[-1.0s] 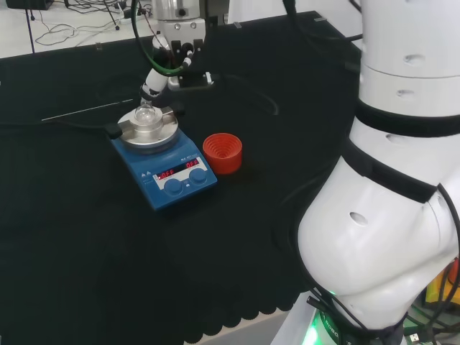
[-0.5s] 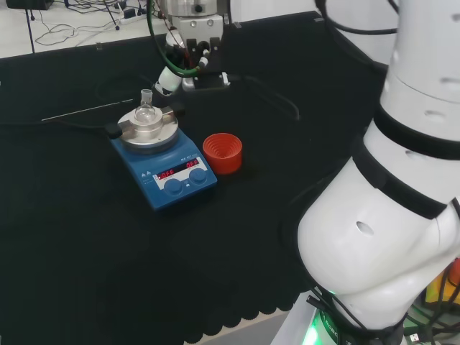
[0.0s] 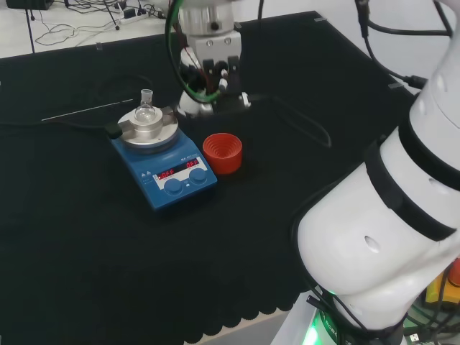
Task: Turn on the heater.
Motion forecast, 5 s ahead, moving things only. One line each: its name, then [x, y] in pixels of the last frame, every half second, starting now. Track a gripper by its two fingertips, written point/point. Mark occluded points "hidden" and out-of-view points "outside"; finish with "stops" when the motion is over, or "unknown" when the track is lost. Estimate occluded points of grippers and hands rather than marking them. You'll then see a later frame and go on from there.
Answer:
robot gripper with white fingers: [183, 117]/[185, 93] [196, 142]/[194, 117] [195, 165]/[191, 139] [190, 184]/[184, 158] [187, 192]/[181, 167] [186, 198]/[180, 173] [187, 198]/[180, 173] [189, 203]/[182, 177] [190, 204]/[183, 178] stops

